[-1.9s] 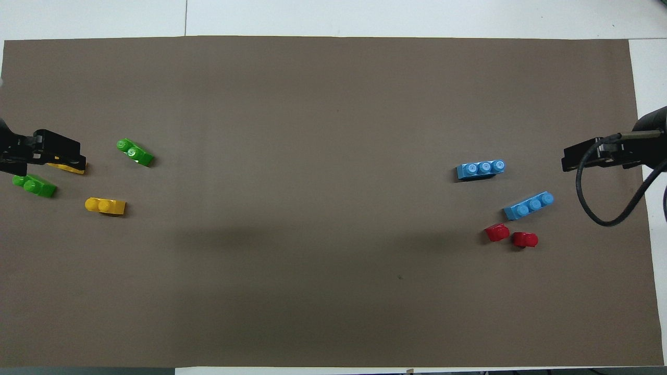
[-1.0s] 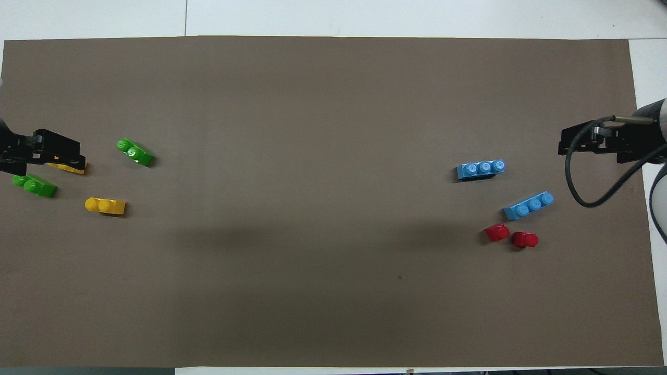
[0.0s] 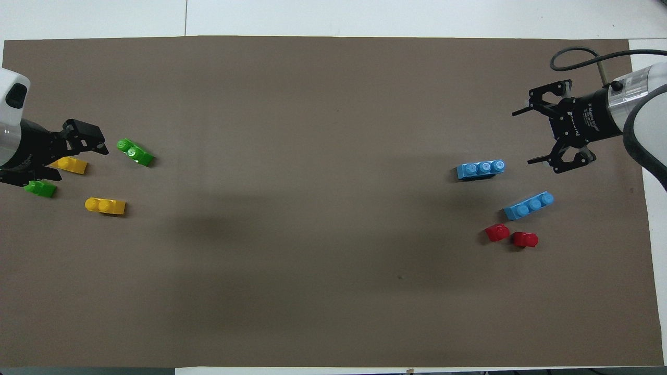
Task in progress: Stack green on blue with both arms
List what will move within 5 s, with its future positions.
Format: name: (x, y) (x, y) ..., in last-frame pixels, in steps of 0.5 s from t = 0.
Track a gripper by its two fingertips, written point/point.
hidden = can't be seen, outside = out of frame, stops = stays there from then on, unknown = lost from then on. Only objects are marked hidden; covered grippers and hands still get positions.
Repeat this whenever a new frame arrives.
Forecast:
green toy brick: (135, 153) (135, 153) (135, 153) (135, 153) (135, 153) (135, 152) (143, 151) (166, 158) (228, 172) (269, 192) (283, 206)
long blue toy brick: (480, 170) (480, 170) (480, 170) (480, 171) (481, 165) (435, 142) (346, 156) (303, 188) (295, 208) (297, 214) (298, 216)
robot's left gripper: (109, 148)/(68, 174) (117, 138)/(84, 165) (128, 131)/(102, 160) (132, 128)/(112, 158) (134, 133)/(118, 158) (131, 139)/(124, 150) (140, 138)/(133, 150) (153, 147)/(149, 163) (221, 162)/(219, 179) (263, 187)/(263, 202) (275, 201)/(275, 216)
robot's right gripper: (528, 162)/(516, 119) (513, 177)/(504, 138) (503, 179)/(495, 142) (495, 182)/(488, 152) (494, 170)/(489, 158) (448, 139)/(445, 124) (359, 160)/(358, 144) (307, 198)/(309, 183) (305, 216)/(306, 202) (308, 220)/(308, 206) (307, 223)/(307, 209)

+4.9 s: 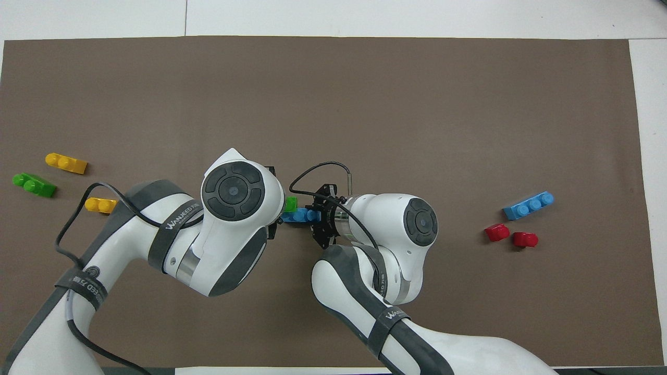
green toy brick: (281, 204) (288, 215) stops
robot's left gripper: (273, 198)/(273, 213) (278, 205)/(278, 220) (281, 209)/(281, 223) (281, 209)/(281, 223) (281, 205)/(280, 224) (252, 179)/(248, 221) (186, 150)/(173, 193) (121, 143)/(85, 177) (100, 150)/(49, 162) (77, 166)/(18, 171) (86, 163)/(30, 169)
robot's right gripper: (308, 222)/(308, 208) (310, 224)/(310, 210) (309, 224)/(309, 210) (309, 224)/(309, 211) (309, 225)/(309, 210) (315, 229)/(317, 192) (368, 197)/(370, 158) (464, 183)/(452, 141) (540, 176)/(504, 150) (614, 181)/(558, 182) (611, 169)/(554, 176)

